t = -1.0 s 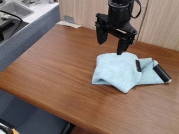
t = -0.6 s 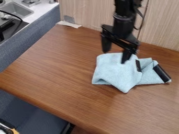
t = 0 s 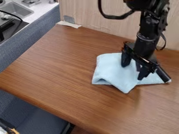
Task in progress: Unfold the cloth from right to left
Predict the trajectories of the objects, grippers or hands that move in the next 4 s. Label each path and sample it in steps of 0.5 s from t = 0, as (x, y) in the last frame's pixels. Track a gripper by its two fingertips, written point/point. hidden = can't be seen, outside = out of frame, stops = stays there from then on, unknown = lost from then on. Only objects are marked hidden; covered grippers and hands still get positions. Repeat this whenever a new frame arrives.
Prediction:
light blue cloth: (126, 71) (126, 71) (126, 71) (127, 70) (120, 71) (115, 70) (110, 70) (110, 70) (108, 70)
black robot gripper: (124, 66)/(139, 80) (126, 71)/(134, 79) (128, 76)/(130, 78) (122, 68)/(125, 70) (97, 66)/(100, 67) (71, 67)/(74, 68) (54, 71)/(58, 72) (47, 70)/(57, 71) (43, 58)/(64, 63)

